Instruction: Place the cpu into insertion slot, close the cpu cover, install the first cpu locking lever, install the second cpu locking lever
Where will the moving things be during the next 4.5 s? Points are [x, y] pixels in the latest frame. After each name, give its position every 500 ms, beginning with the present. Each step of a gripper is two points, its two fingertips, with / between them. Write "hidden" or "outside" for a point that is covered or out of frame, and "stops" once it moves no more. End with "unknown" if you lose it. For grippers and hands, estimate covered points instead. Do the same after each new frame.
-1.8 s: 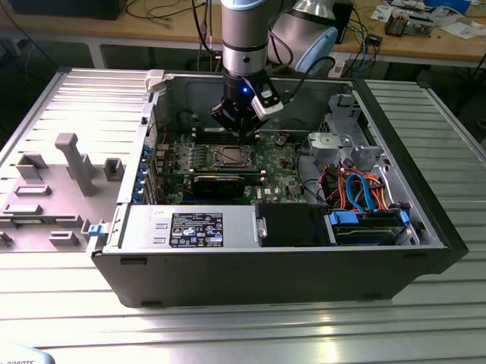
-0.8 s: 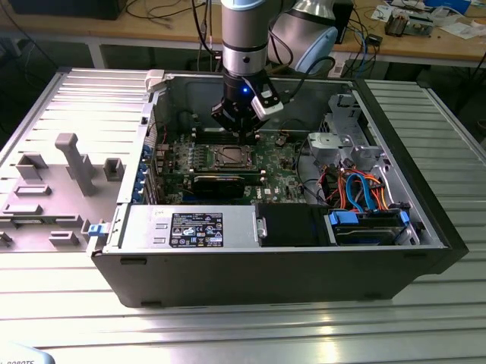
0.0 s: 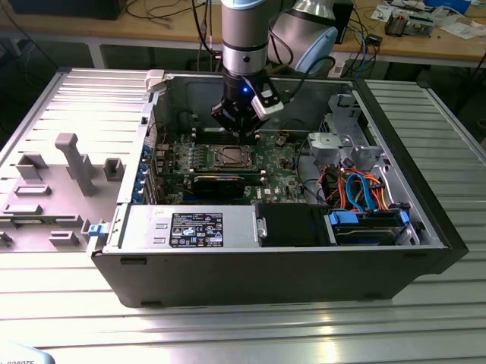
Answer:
gripper: [242, 144]/[242, 144] [242, 142]/[242, 142] [243, 138]/[242, 138] [243, 134]/[243, 134] [243, 137]/[243, 137] [243, 139]/[243, 139] [243, 142]/[243, 142] [244, 146]/[243, 146] [244, 150]/[244, 150] [244, 154]/[244, 154]

